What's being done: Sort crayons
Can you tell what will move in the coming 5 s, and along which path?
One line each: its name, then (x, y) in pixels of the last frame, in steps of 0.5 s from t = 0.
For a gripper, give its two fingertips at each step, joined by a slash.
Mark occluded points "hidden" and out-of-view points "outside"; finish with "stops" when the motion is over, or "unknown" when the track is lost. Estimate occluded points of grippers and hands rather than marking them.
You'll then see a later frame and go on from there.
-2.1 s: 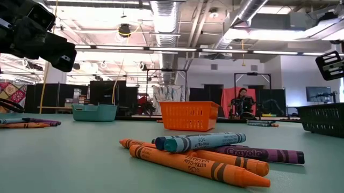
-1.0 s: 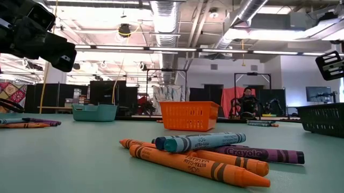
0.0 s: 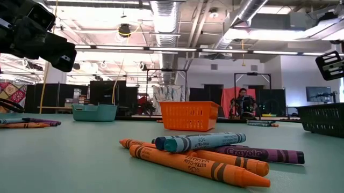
robot's right gripper: outside outside (323, 44)/(311, 50) (302, 14)/(293, 19) (283, 9)/(278, 13) (244, 36)/(243, 38) (234, 70)/(237, 70) (248, 96)/(251, 95) (262, 113)/(265, 111) (263, 119)/(266, 117) (260, 119)/(262, 118)

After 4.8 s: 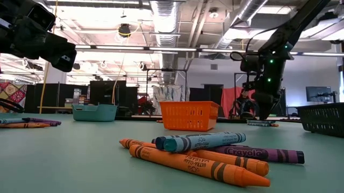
teal crayon: (261, 122) (261, 122) (261, 122) (261, 122) (261, 122) (261, 122) (257, 120) (242, 110) (231, 102) (218, 91) (198, 59)
robot's left gripper: (72, 45)/(65, 41) (72, 45)/(65, 41) (72, 45)/(65, 41) (72, 45)/(65, 41) (72, 45)/(65, 41) (72, 45)/(65, 41) (72, 45)/(65, 41) (72, 45)/(65, 41) (72, 45)/(65, 41) (74, 46)/(69, 42) (91, 21)/(89, 18)
robot's right gripper: (261, 119)/(263, 118) (260, 119)/(262, 118) (259, 119)/(262, 119) (261, 122)/(265, 121) (260, 123)/(263, 122) (262, 122)/(263, 122) (256, 120)/(256, 120) (242, 110)/(242, 110) (231, 104)/(231, 104) (219, 91)/(220, 91) (203, 71)/(203, 71)

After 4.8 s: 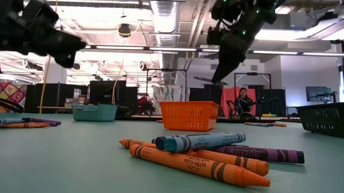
teal crayon: (211, 81) (178, 26) (172, 4) (172, 1) (172, 1) (171, 2) (149, 36) (118, 81) hidden hidden hidden
robot's left gripper: (87, 41)/(84, 38) (101, 17)/(97, 13) outside outside outside outside (151, 40)/(151, 40) (121, 79)/(121, 79) (109, 92)/(109, 92) (102, 102)/(103, 105) (97, 87)/(99, 88)
robot's right gripper: (212, 81)/(212, 81) (179, 33)/(179, 33) outside outside outside outside/(169, 0) (184, 40)/(186, 40) (191, 53)/(193, 54) (193, 49)/(194, 51) (195, 45)/(195, 47) (196, 47)/(196, 49)

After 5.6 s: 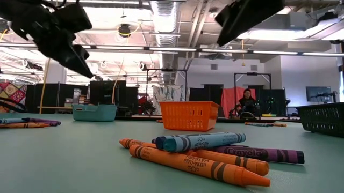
robot's left gripper: (94, 74)/(88, 70) (99, 85)/(86, 83) (120, 76)/(106, 73) (125, 69)/(112, 63) (124, 70)/(112, 64) (124, 71)/(111, 66) (124, 71)/(111, 66) (124, 70)/(111, 65) (125, 69)/(112, 64) (149, 2)/outside outside
robot's right gripper: (233, 34)/(221, 42) outside/(316, 65) outside outside outside outside outside outside outside outside outside

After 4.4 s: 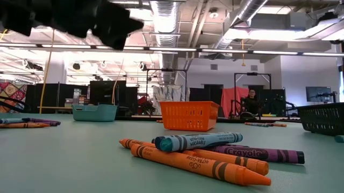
teal crayon: hidden (254, 1) hidden hidden hidden hidden (147, 74) (111, 94) (104, 98) hidden hidden
robot's left gripper: (142, 19)/(131, 9) outside outside outside outside outside (154, 71)/(154, 72) (119, 93)/(119, 93) (111, 98)/(111, 99) (106, 110)/(104, 112) (109, 97)/(107, 101)
robot's right gripper: outside outside outside outside outside (212, 4)/(213, 6) (281, 46)/(279, 42) (325, 54)/(322, 51) (329, 52)/(327, 50) outside/(341, 49) outside

